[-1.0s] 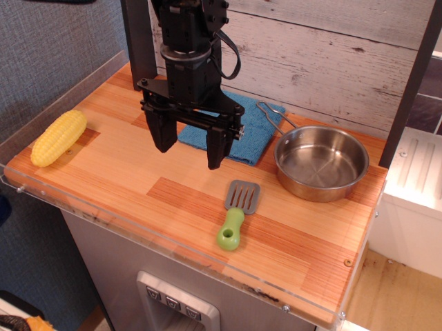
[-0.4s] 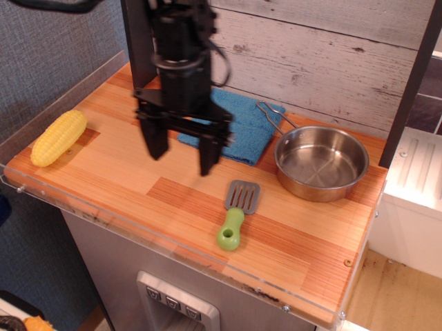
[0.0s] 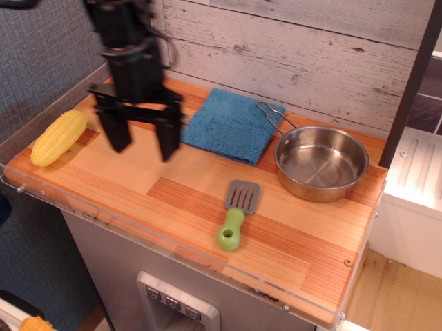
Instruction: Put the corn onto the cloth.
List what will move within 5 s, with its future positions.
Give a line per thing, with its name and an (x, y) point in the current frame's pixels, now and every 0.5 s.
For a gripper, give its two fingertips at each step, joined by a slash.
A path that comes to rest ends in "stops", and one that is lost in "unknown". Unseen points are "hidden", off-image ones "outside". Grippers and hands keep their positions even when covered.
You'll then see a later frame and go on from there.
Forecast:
yellow corn cob: (59, 138) (59, 138) (57, 137) (56, 137) (68, 128) (82, 118) (153, 114) (207, 118) (220, 121) stops
black robot gripper: (119, 150)/(166, 161) (63, 145)/(104, 150) (49, 128)/(87, 132) (41, 132)/(77, 137) (52, 126)/(87, 134) (67, 119)/(103, 129) (138, 117)/(172, 127) (191, 125)/(223, 133) (202, 124)/(236, 130) (173, 114)/(215, 124) (141, 111)/(184, 124)

